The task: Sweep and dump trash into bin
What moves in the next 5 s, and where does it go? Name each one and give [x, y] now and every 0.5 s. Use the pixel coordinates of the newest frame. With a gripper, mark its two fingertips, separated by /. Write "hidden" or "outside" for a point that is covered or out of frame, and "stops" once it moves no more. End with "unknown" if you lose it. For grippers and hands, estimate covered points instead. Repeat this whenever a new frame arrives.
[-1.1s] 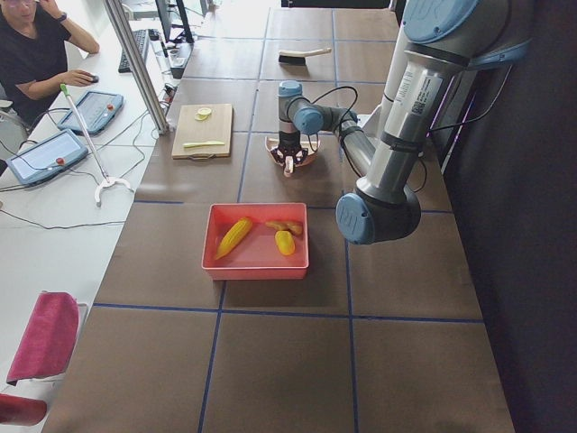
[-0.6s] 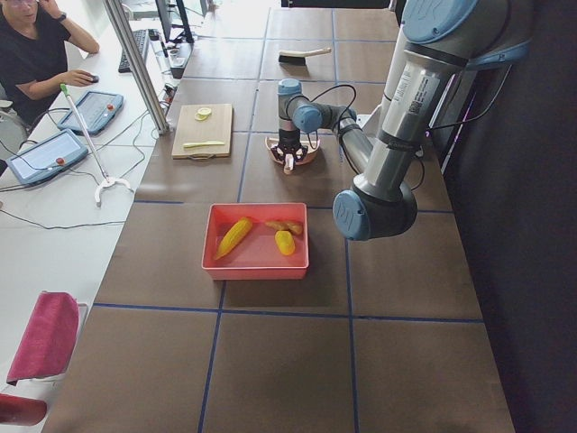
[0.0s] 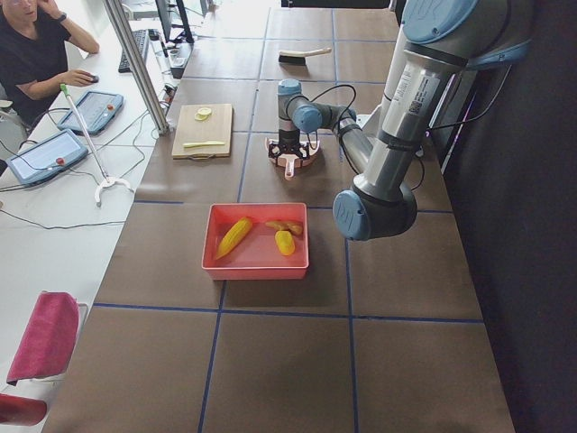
robot's left gripper: [278, 166]/[301, 167] [272, 156]/[296, 156] [254, 159]/[278, 153] [235, 194]/[255, 179] [233, 262]/[244, 236] [260, 307]/[265, 275] [271, 317]/[274, 285] stops

